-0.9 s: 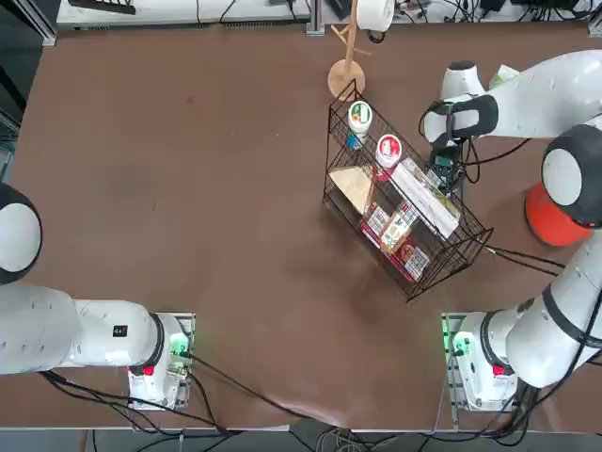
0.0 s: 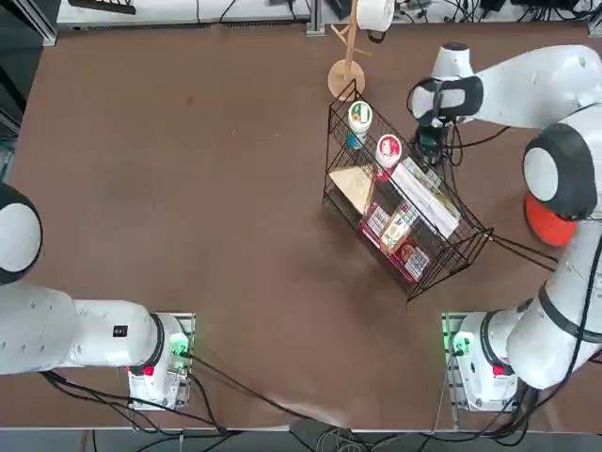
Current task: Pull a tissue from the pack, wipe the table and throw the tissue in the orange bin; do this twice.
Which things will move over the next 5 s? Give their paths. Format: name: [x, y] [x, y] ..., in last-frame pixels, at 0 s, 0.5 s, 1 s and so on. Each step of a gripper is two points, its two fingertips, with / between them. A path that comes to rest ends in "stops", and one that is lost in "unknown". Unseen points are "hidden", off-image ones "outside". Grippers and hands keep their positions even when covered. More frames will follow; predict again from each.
white tissue: hidden hidden hidden hidden hidden [424, 167] [461, 155] [510, 139] [559, 124] [591, 141] [598, 160]
right gripper: [422, 178]/[426, 179] [418, 175]/[422, 176] [416, 173]/[419, 174] [419, 173]/[423, 174] [425, 164]/[429, 165] [431, 156]/[435, 157] [470, 141]/[474, 142] [520, 125]/[524, 126] [570, 109]/[574, 110] outside outside

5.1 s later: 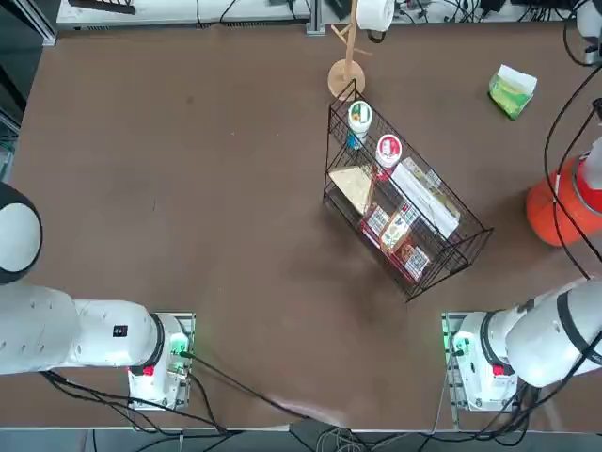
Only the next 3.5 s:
white tissue: [597, 164] [595, 176] hidden hidden hidden hidden hidden hidden
right gripper: outside [598, 148]/[600, 149] [594, 167]/[600, 168] outside outside outside outside outside

